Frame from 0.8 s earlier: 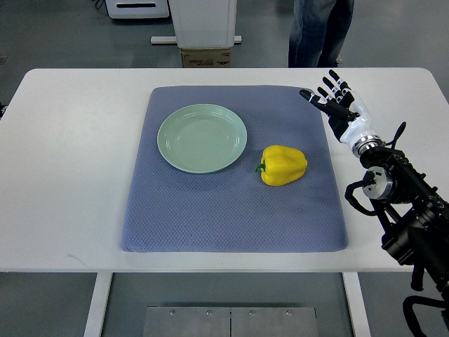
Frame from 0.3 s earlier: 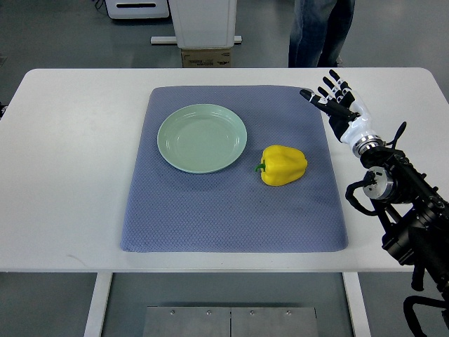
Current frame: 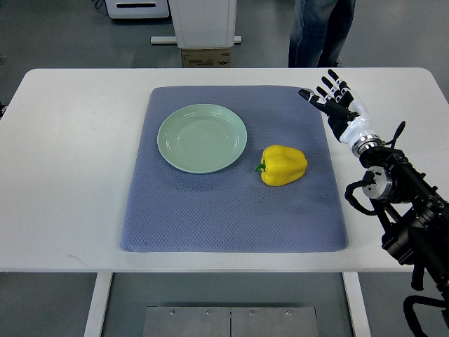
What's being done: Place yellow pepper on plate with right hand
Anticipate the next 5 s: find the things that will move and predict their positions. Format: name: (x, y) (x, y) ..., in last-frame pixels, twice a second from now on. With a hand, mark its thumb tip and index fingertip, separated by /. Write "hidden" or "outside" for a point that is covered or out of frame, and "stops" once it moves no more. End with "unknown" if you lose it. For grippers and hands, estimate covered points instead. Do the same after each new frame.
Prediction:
yellow bell pepper: (283, 166) (283, 166) (283, 166) (283, 166) (283, 166) (283, 166) (283, 166) (281, 160) (278, 147) (274, 134) (248, 122)
black and white robot hand: (300, 92)/(329, 70) (300, 91)/(330, 69) (295, 95)/(324, 70) (289, 102)/(314, 70) (276, 120)/(289, 68) (274, 142)/(279, 87) (271, 165)/(269, 106) (269, 172)/(262, 115) (266, 160)/(260, 111) (264, 147)/(259, 106) (237, 135)/(234, 99)

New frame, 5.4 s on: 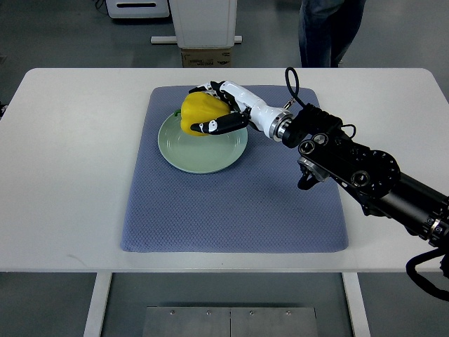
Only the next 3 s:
yellow bell pepper: (203, 114) (212, 124) (210, 143) (220, 143) stops
black and white robot hand: (192, 127)/(189, 91) (200, 137)/(198, 101) (199, 156)/(195, 121) (201, 157)/(202, 99) (216, 117)/(233, 62) (263, 92)/(292, 55) (303, 84)/(339, 61)

